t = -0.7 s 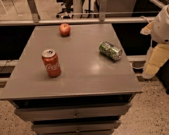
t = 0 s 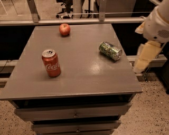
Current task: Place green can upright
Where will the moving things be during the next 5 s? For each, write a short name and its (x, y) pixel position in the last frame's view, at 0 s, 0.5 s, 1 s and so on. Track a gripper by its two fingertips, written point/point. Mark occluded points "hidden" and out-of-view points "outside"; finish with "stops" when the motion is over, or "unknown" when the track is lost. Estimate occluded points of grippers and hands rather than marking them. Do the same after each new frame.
green can: (111, 51) (111, 51) (111, 51) (111, 51) (111, 51) (112, 49) (113, 46) (114, 43) (114, 39) (115, 38) (116, 42)
robot gripper: (137, 71)/(137, 31) (119, 62)/(124, 33) (101, 54)/(111, 36) (100, 54)/(112, 39) (100, 55)/(113, 41) (102, 52)/(112, 42) (104, 50)/(112, 42) (105, 45)/(111, 37) (106, 40)/(111, 32) (108, 38)/(111, 29) (110, 41)/(114, 33)

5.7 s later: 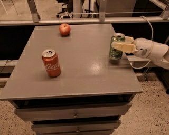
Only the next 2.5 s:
green can: (117, 47) (117, 49) (116, 51) stops
robot gripper: (113, 45)/(117, 38) (113, 48)/(117, 41) (113, 51)/(117, 43) (112, 54)/(117, 44) (124, 60)/(126, 40) (136, 65)/(135, 35)

